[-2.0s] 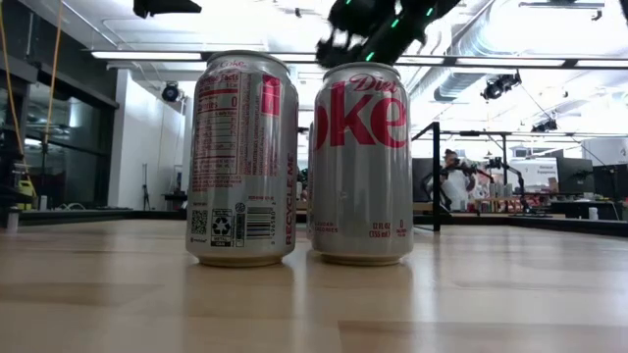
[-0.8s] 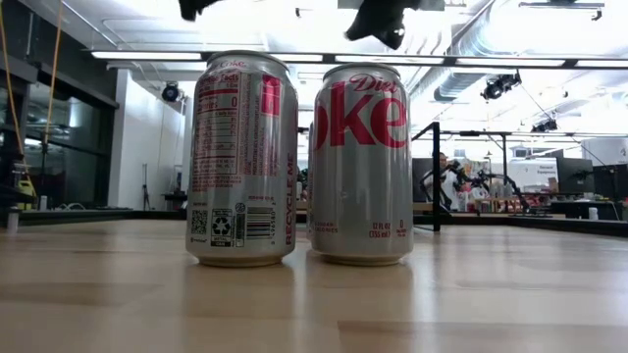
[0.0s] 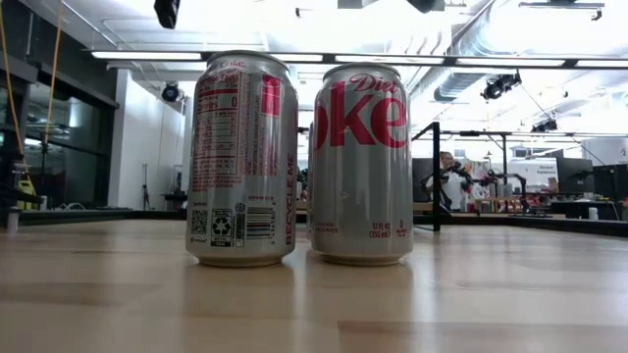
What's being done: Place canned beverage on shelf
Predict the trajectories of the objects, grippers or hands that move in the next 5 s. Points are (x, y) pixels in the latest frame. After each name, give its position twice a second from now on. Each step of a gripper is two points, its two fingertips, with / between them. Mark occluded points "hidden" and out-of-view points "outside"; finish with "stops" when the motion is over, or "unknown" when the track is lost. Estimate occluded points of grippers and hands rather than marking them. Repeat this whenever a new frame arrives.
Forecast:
silver Diet Coke can: (338, 177) (338, 177) (338, 177) (338, 177) (338, 177) hidden (365, 72) (362, 62) (362, 61) hidden hidden
robot's right gripper: outside outside outside outside/(331, 29) (314, 102)/(371, 129) (317, 149)/(371, 162) (349, 58)/(375, 83) (355, 40)/(372, 64) (355, 38)/(371, 63) (330, 50)/(353, 71) (343, 118)/(362, 121)

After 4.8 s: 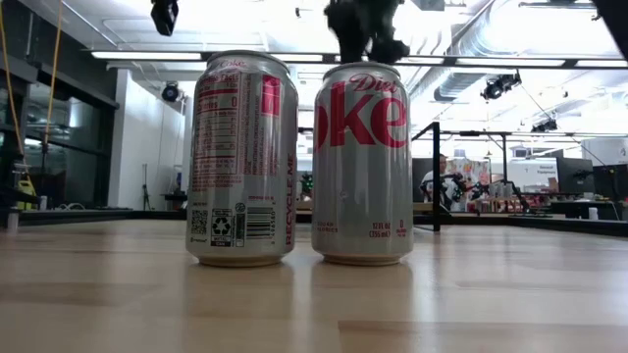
robot's left gripper: outside outside outside outside outside outside outside outside outside (225, 4)/(225, 4) (225, 7)/(225, 6)
robot's right gripper: (344, 83)/(364, 93) (335, 141)/(354, 145) (329, 152)/(352, 158) (322, 144)/(349, 150) (337, 110)/(358, 115) (330, 115)/(364, 125) (325, 113)/(369, 121) (312, 142)/(356, 149) (318, 155)/(354, 158) (322, 160)/(336, 156) (296, 164)/(297, 164)

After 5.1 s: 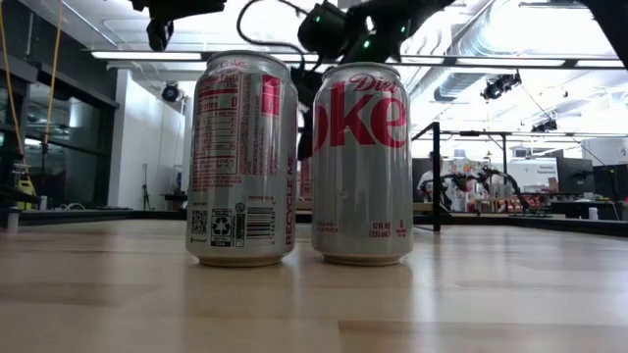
silver Diet Coke can: (317, 168) (317, 168) (317, 168) (317, 168) (317, 168) (317, 168) (317, 168) (311, 167) (304, 167) stops
robot's right gripper: (297, 159)/(298, 159) (350, 112)/(351, 113) (340, 69)/(353, 86) (346, 86)/(355, 104) (325, 106)/(324, 120) (323, 129)/(321, 140) (317, 145)/(315, 151) (309, 146)/(316, 153) (292, 143)/(312, 148) (287, 140)/(310, 146) (284, 138)/(308, 145)

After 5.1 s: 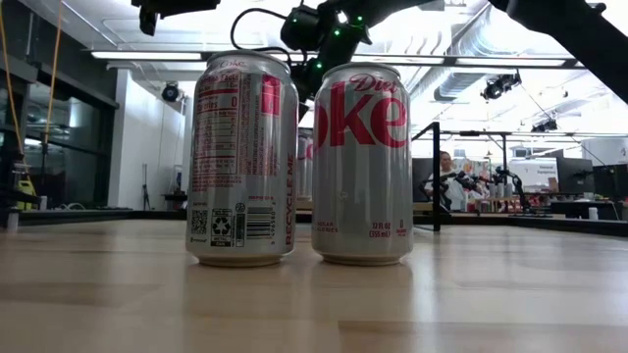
robot's left gripper: (217, 5)/(218, 4) (216, 8)/(216, 8) (217, 6)/(217, 6) (217, 6)/(217, 6) (215, 10)/(215, 10) outside outside outside outside stops
robot's right gripper: (284, 138)/(308, 145) (295, 107)/(314, 118) (342, 88)/(351, 105) (378, 73)/(386, 95) outside/(373, 41) outside/(361, 33) outside/(362, 34) outside/(362, 34) outside/(362, 34) outside/(362, 34) outside

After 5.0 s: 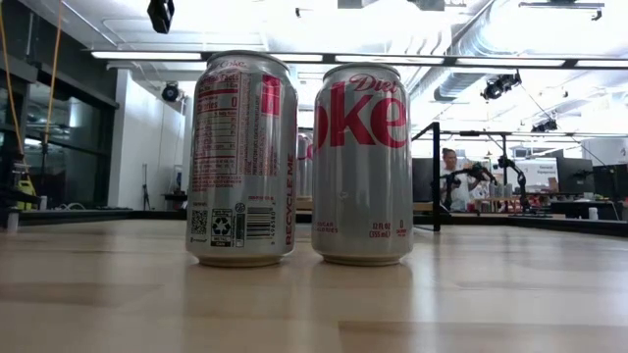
silver Diet Coke can: (362, 165) (362, 165) (362, 165) (359, 164) (359, 164) (359, 160) (369, 130) (376, 111) (368, 134) (350, 162) (346, 168)
robot's left gripper: outside outside outside outside outside outside outside outside outside (225, 11)/(225, 11) (225, 12)/(226, 12)
robot's right gripper: outside outside/(316, 36) (382, 72)/(357, 108) (382, 82)/(344, 115) (378, 147)/(342, 164) (367, 142)/(339, 161) (433, 96)/(403, 108) (365, 103)/(374, 106) (359, 134)/(374, 138) (339, 154)/(350, 158) (337, 164)/(352, 168)

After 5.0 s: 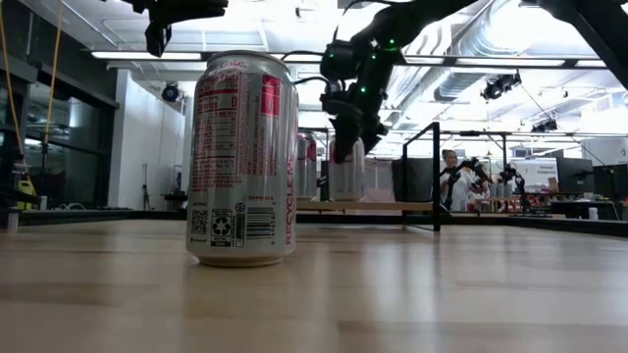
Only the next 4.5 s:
robot's right gripper: (337, 164)/(352, 168) (333, 165)/(350, 169) (337, 170)/(354, 174) (346, 157)/(361, 161) (365, 119)/(379, 128) (362, 121)/(378, 135) (356, 144)/(358, 145) (347, 157)/(347, 157) stops

